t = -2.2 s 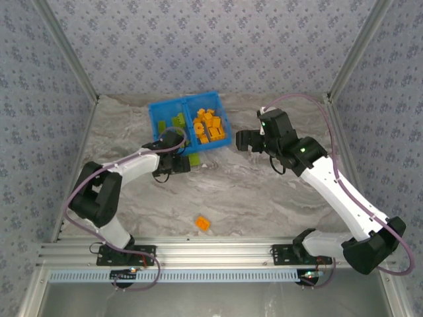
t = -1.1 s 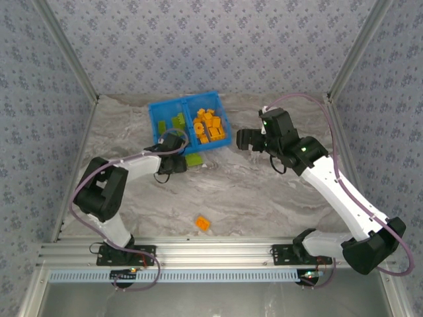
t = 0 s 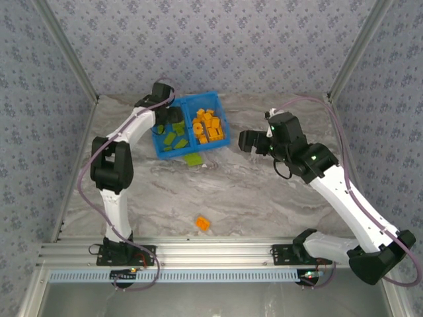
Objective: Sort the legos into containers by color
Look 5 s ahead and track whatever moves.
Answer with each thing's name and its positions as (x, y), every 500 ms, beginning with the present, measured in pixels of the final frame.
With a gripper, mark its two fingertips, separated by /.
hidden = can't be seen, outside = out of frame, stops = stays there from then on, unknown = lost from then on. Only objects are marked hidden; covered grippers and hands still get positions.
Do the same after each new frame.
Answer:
green lego brick: (194, 162) (194, 162) hidden hidden hidden hidden hidden hidden hidden (169, 141) (169, 141)
robot's left gripper: (162, 120)/(177, 117) (156, 112)/(176, 107) (134, 129)/(160, 133) (131, 139)/(157, 143) (131, 138)/(157, 143) (130, 140)/(156, 144) (122, 139)/(149, 143) stops
robot's right gripper: (244, 137)/(270, 139) (223, 158)/(248, 156) (191, 174)/(213, 167) (186, 162)/(205, 157) (189, 165)/(202, 162) (179, 144)/(194, 140) (160, 124)/(173, 120) (162, 133)/(178, 128) (166, 123)/(185, 117) (183, 163)/(205, 157) (183, 162)/(203, 158)

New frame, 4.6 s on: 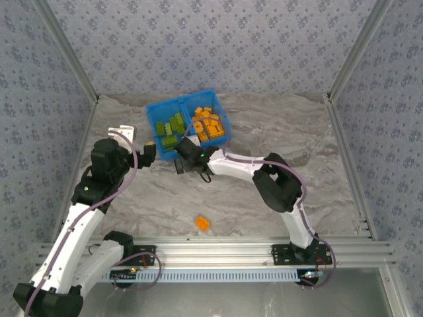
robot's left gripper: (123, 140)/(150, 143) (123, 140)/(150, 143) (123, 140)/(150, 143) (123, 140)/(150, 143) (122, 141)/(149, 144) (121, 141)/(148, 144) (121, 141)/(149, 144) (159, 148)/(181, 159) (192, 202)/(210, 217) (192, 216)/(210, 231) (198, 217)/(209, 225)
robot's right gripper: (182, 163)/(204, 158) (183, 162)/(203, 158) (184, 158)/(197, 155) (192, 171)/(205, 167) (163, 124)/(177, 122) (168, 132)/(181, 131) (158, 112)/(177, 110) (206, 127)/(232, 118) (249, 145)/(275, 143) (247, 148)/(273, 147) (247, 148)/(273, 147)

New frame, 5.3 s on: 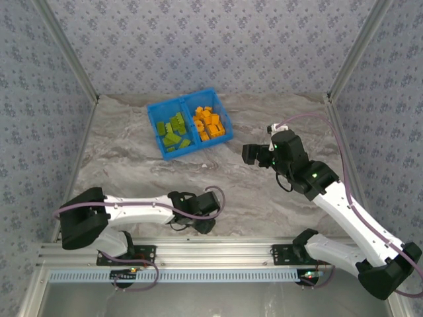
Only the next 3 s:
robot's left gripper: (199, 218)/(208, 224) (202, 176)/(212, 181) (203, 106)/(212, 110) (200, 106)/(214, 110) (184, 92)/(205, 98) (131, 132)/(159, 133) (113, 161)/(140, 160)
robot's right gripper: (247, 147)/(273, 147) (247, 147)/(273, 148) (250, 146)/(275, 147) (255, 148)/(281, 149) (270, 148)/(297, 152) (289, 152)/(313, 158) (289, 148)/(313, 153)

